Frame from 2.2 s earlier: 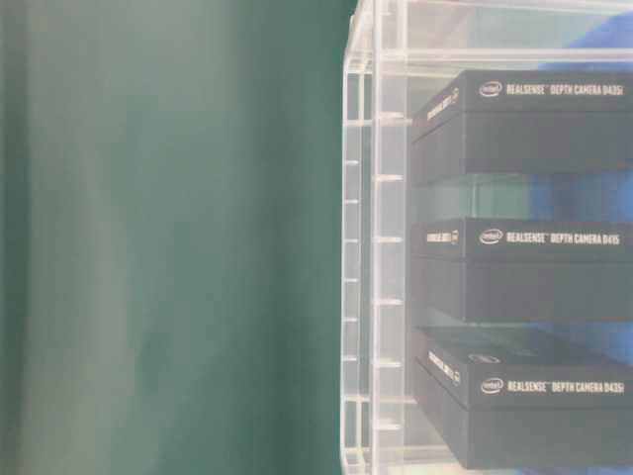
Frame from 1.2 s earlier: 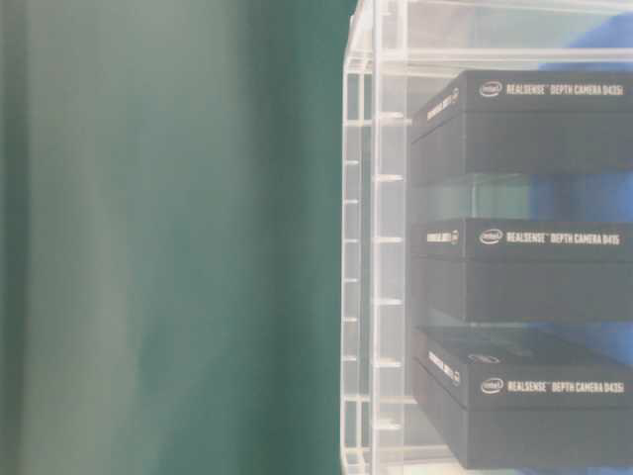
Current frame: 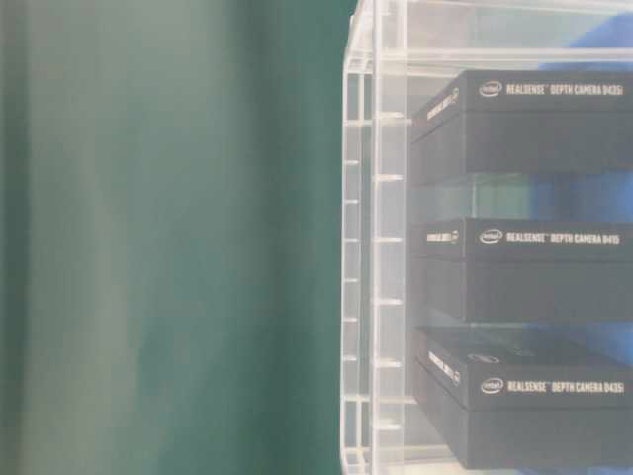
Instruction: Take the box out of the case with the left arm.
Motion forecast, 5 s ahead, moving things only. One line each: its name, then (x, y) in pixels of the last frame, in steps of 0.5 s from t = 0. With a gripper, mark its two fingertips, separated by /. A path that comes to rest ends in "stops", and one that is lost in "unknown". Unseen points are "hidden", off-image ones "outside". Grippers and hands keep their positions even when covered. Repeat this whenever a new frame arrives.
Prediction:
robot's left gripper: outside outside outside outside outside outside outside outside/(213, 471) (244, 428)/(221, 308) (262, 308)/(236, 189) (272, 294)/(247, 176)

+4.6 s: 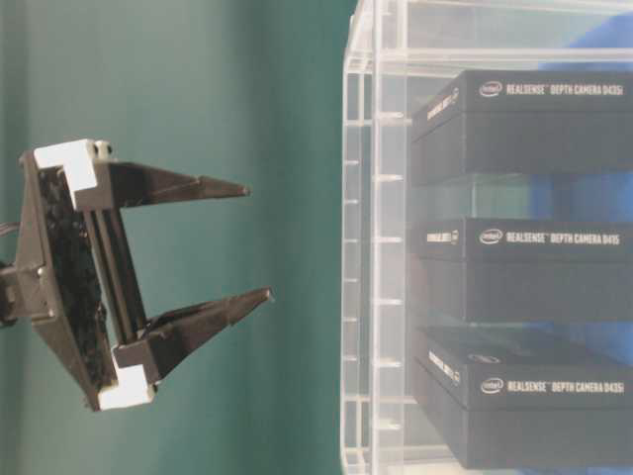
robot's left gripper: (265, 301)/(239, 181) (272, 295)/(247, 177) (272, 303)/(250, 185) (273, 305)/(252, 188) (283, 310)/(264, 192) (303, 316)/(287, 199) (370, 320)/(356, 204) (414, 322)/(405, 210) (438, 321)/(430, 209) (467, 321)/(460, 209) (478, 323)/(472, 216)

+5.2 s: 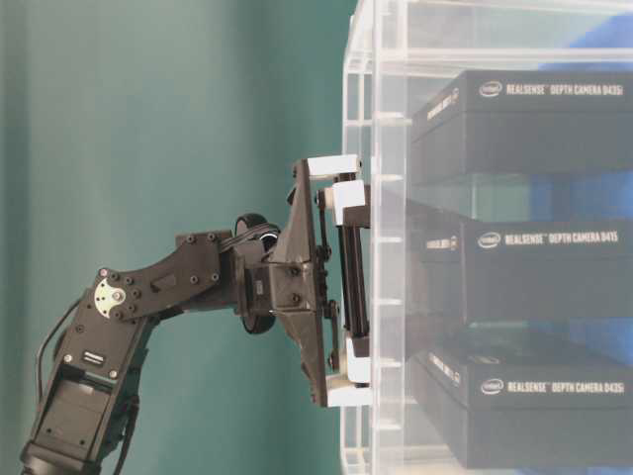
black RealSense D415 box: (524, 271) (519, 265) (478, 255) (361, 248) (234, 270) (191, 281) (191, 281) (191, 281) (191, 281) (191, 281) (156, 279)
robot's left gripper: (478, 308)/(471, 224) (478, 304)/(470, 219) (427, 298)/(421, 212) (321, 289)/(314, 202) (189, 318)/(180, 230) (185, 320)/(177, 231) (185, 320)/(177, 231) (185, 320)/(177, 231) (185, 320)/(177, 231) (186, 320)/(178, 231) (171, 318)/(160, 215)

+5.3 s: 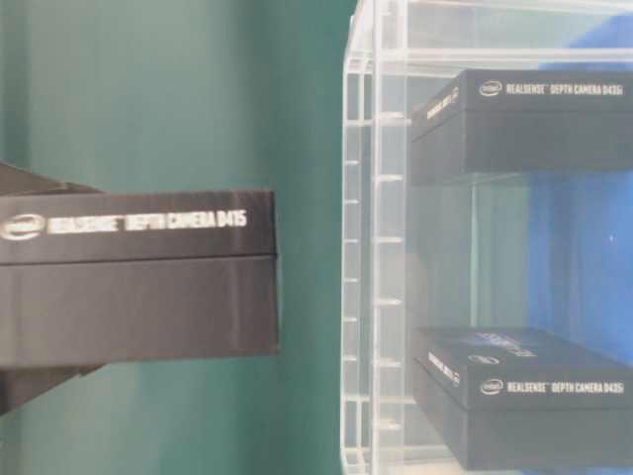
black RealSense D415 box: (131, 277) (98, 291) (87, 294) (366, 286) (558, 290) (605, 305) (613, 303) stops
robot's left gripper: (142, 334)/(129, 208) (85, 394)/(65, 217) (85, 382)/(61, 204) (265, 364)/(244, 191) (545, 333)/(515, 164) outside outside outside (506, 382)/(470, 155) (451, 348)/(409, 129) outside/(366, 344)

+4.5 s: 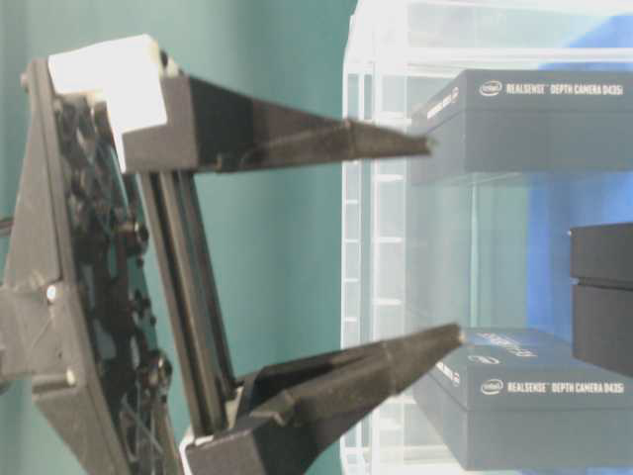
robot's left gripper: (451, 349)/(409, 129) outside/(366, 346) outside outside outside outside outside outside outside outside/(264, 360) (285, 434)/(273, 319)

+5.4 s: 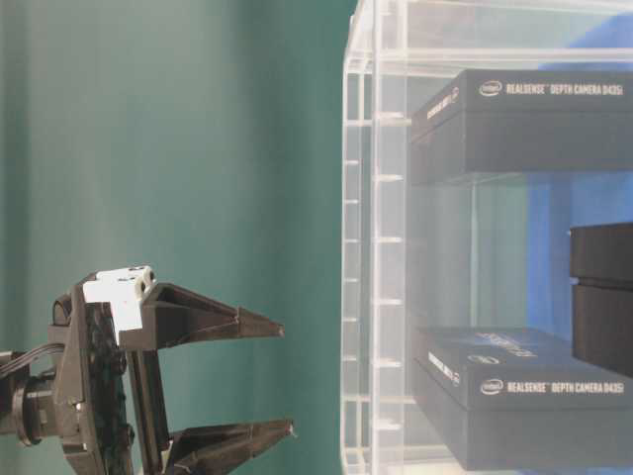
black RealSense D435i box: (525, 398) (525, 398) (525, 398) (525, 398) (525, 398) (525, 397) (525, 397) (525, 397) (523, 397) (510, 395) (440, 393)
robot's left gripper: (285, 434)/(272, 319) (286, 434)/(273, 318) (285, 434)/(273, 319) (307, 440)/(298, 324) (367, 445)/(357, 327) (421, 443)/(414, 326) (459, 443)/(453, 326) (462, 444)/(456, 328) (463, 421)/(453, 333) (459, 421)/(450, 333) (379, 431)/(371, 338)

